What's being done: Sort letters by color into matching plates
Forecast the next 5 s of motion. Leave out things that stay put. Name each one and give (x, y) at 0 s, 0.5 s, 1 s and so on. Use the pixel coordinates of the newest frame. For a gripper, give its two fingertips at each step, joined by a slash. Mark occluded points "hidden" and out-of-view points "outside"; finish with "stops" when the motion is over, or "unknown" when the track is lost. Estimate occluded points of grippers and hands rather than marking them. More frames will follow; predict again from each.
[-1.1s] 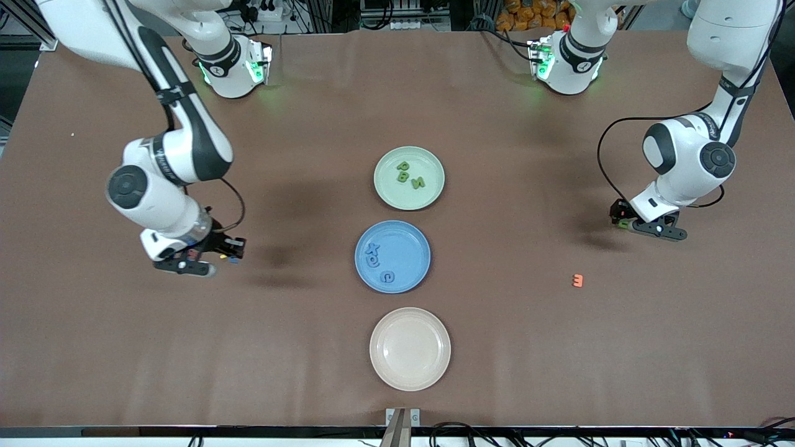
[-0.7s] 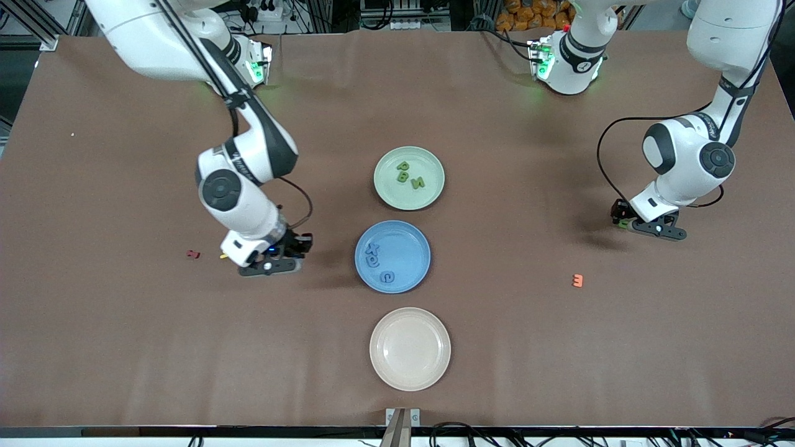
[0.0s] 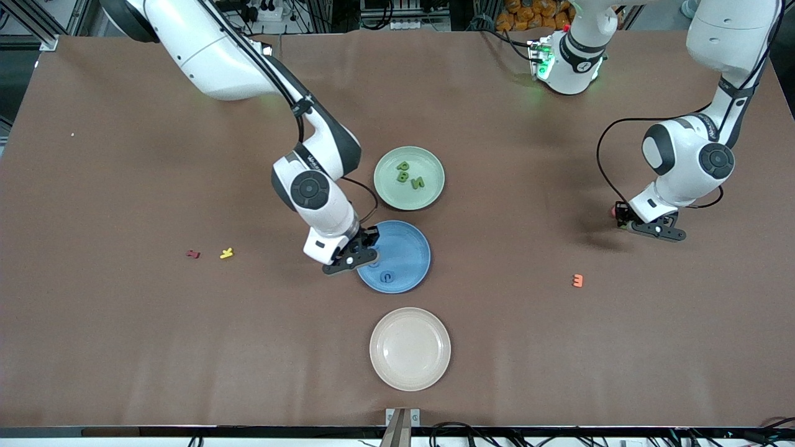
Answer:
robot's left gripper: (620, 224)/(630, 226) (620, 225)/(629, 227) (599, 234)/(608, 236) (551, 227)/(561, 228) (493, 204)/(502, 204) (445, 176)/(455, 175) (416, 155)/(425, 154) (406, 158)/(417, 157) (393, 164)/(424, 160) (424, 195)/(459, 193) (483, 215)/(521, 213)
robot's right gripper: (357, 253)/(366, 250) (373, 248)/(386, 242) (346, 262)/(377, 248) (261, 296)/(296, 283) (166, 298)/(205, 288) (77, 240)/(125, 235) (15, 159)/(70, 157) outside/(55, 142) (19, 169)/(71, 173) (14, 165)/(65, 172) (11, 162)/(62, 169)

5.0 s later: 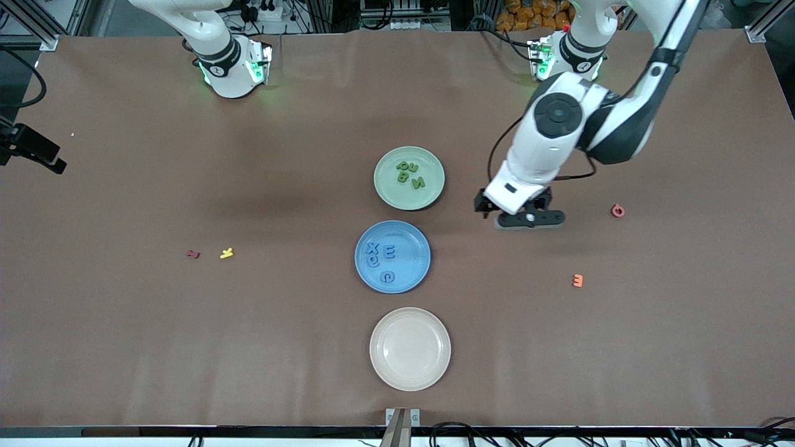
robot's left gripper: (487, 216)/(525, 214) (574, 225)/(618, 219) (645, 220)/(692, 212) (688, 198)/(740, 189) (717, 176)/(772, 165) (709, 175)/(765, 166) (709, 175)/(764, 165) (706, 175)/(760, 166) (708, 178)/(761, 168) (707, 177)/(760, 168) (687, 177)/(740, 170)

